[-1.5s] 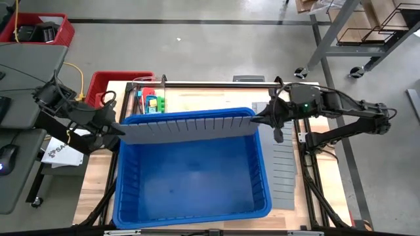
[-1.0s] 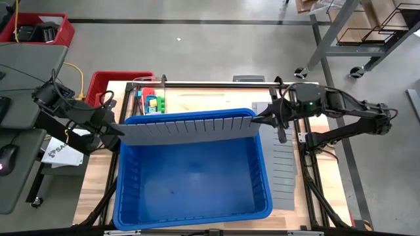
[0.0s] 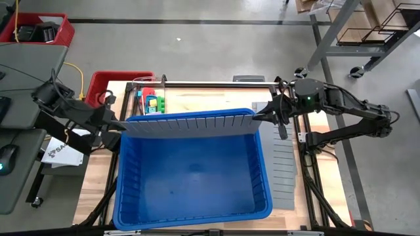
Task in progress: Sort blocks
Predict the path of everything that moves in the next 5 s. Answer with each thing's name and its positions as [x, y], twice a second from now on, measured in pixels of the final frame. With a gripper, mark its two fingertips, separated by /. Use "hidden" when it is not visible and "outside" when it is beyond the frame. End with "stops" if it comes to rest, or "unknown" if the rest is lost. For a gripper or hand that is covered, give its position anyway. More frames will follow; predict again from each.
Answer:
robot's right gripper: [252, 118]/[252, 118] [251, 117]/[251, 117] [251, 116]/[251, 116] [247, 116]/[247, 116] [245, 115]/[245, 115] [241, 106]/[241, 106] [241, 109]/[241, 109] [242, 111]/[242, 111] [245, 115]/[245, 115] stops

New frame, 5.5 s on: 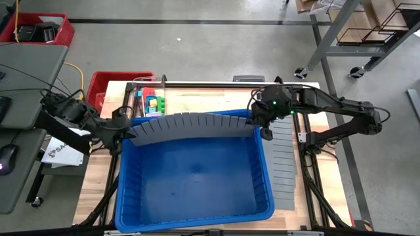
gray slotted divider: [192, 127] [190, 136] [188, 136] [188, 136] [188, 136] [189, 138] [189, 142] [190, 146] stops
robot's left gripper: [134, 138]/[134, 138] [131, 141]/[131, 143] [131, 140]/[130, 149] [129, 116]/[129, 121] [150, 108]/[150, 108] [161, 117]/[161, 117] [164, 124]/[164, 124] [165, 130]/[165, 130] [161, 123]/[161, 123] [164, 128]/[165, 128] [169, 153]/[169, 153]
robot's right gripper: [246, 124]/[246, 124] [245, 128]/[245, 128] [244, 129]/[244, 123] [245, 111]/[247, 106] [230, 112]/[230, 112] [227, 115]/[227, 115] [226, 125]/[226, 125] [224, 132]/[224, 132] [229, 125]/[229, 125] [256, 146]/[256, 145] [283, 182]/[283, 182]

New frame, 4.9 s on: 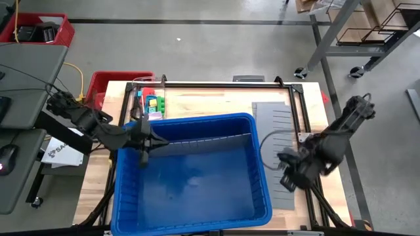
blue plastic bin: [190, 174] [190, 174] [188, 170] [186, 166] [186, 165] [184, 166] stops
gray slotted divider: [189, 146] [189, 146] [187, 143] [184, 139] stops
gray slotted divider: [273, 155] [273, 155] [273, 155] [273, 155] [272, 165] [268, 175] [263, 179] [261, 179] [256, 178] stops
robot's left gripper: [169, 145]/[169, 145] [162, 168]/[162, 168] [159, 164]/[159, 164] [162, 157]/[162, 157] stops
robot's right gripper: [284, 175]/[284, 175] [263, 205]/[263, 205] [251, 188]/[251, 188] [277, 167]/[277, 167] [279, 190]/[279, 190] [266, 211]/[266, 211] [261, 214]/[261, 214] [285, 219]/[285, 219] outside outside outside

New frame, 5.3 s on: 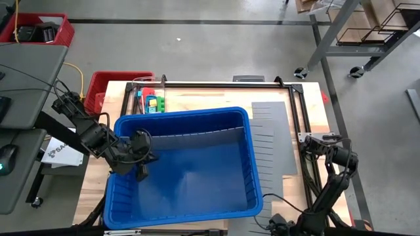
gray slotted divider: [255, 178] [255, 179] [254, 178] [258, 165] [263, 148] [268, 131] [276, 113] [284, 94] [287, 71] [289, 46] [274, 53]
robot's left gripper: [158, 159]/[158, 159] [158, 160]/[158, 160] [157, 160]/[157, 160] [159, 161]/[159, 161] [154, 159]/[154, 161] [174, 143]/[176, 148] [190, 105]/[192, 113] [189, 100]/[191, 108] [189, 96]/[192, 103] [194, 104]/[195, 110] [158, 90]/[157, 97]
robot's right gripper: outside outside outside outside [303, 208]/[303, 208] [293, 159]/[293, 159] [286, 120]/[286, 120] [310, 72]/[310, 72] [341, 26]/[341, 26] [361, 9]/[361, 9] [363, 24]/[363, 24]

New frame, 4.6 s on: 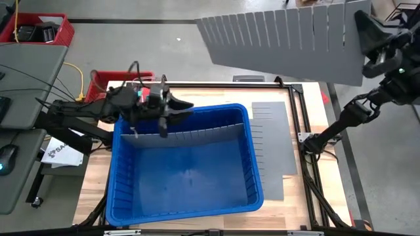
gray slotted divider: [289, 43] [272, 55] [266, 61] [259, 68] [255, 74] [248, 85] [243, 92] [243, 88] [237, 84] [218, 82] [206, 79]
robot's left gripper: [192, 106]/[191, 112] [155, 89]/[154, 96] [145, 84]/[144, 94] [144, 81]/[145, 92] [142, 78]/[141, 90] [145, 81]/[144, 93] [141, 92]/[138, 99] [142, 91]/[139, 98] [149, 98]/[147, 106] [132, 95]/[132, 95] [118, 86]/[118, 86]
robot's right gripper: [361, 11]/[361, 11] [364, 25]/[364, 25] [367, 32]/[367, 32] [366, 41]/[366, 41] [364, 45]/[363, 45] [357, 57]/[357, 57] [334, 60]/[334, 60] [340, 58]/[340, 58] [337, 53]/[337, 53] [327, 57]/[327, 57] [310, 66]/[310, 66]

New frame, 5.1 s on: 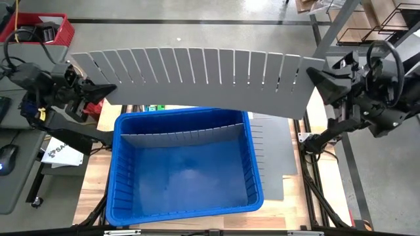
gray slotted divider: [202, 79] [190, 94] [183, 83] [156, 51] [153, 58] [152, 64] [158, 67] [163, 89] [169, 117] [175, 144] [175, 158]
robot's left gripper: [118, 86]/[118, 86] [114, 83]/[114, 83] [115, 81]/[115, 81] [74, 60]/[74, 60] [60, 59]/[60, 59] [65, 63]/[65, 63] [69, 62]/[69, 62] [99, 82]/[98, 83] [121, 113]/[121, 113] [122, 132]/[122, 132] [119, 156]/[119, 157]
robot's right gripper: [306, 69]/[306, 69] [289, 93]/[290, 86] [286, 94]/[288, 87] [301, 96]/[301, 89] [280, 96]/[280, 89] [267, 89]/[267, 82] [256, 99]/[255, 93] [255, 109]/[255, 109] [262, 118]/[262, 118] [258, 149]/[258, 149] [248, 162]/[248, 161]

